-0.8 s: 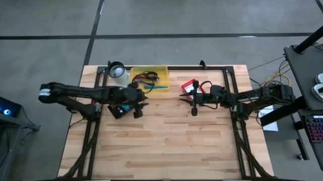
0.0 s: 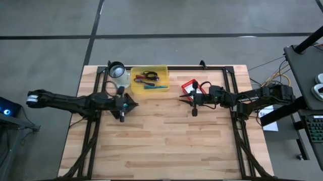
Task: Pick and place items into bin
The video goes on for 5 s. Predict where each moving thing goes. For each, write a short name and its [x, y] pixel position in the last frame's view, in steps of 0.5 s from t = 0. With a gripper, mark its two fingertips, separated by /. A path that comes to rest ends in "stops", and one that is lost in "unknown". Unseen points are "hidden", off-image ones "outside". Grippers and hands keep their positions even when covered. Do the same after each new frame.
robot's left gripper: [138, 103]/[138, 103] [130, 105]/[130, 105] stops
robot's right gripper: [178, 99]/[179, 97] [178, 99]/[179, 97] [181, 95]/[182, 93] [197, 99]/[197, 97] [201, 106]/[201, 106] [203, 103]/[203, 103] stops

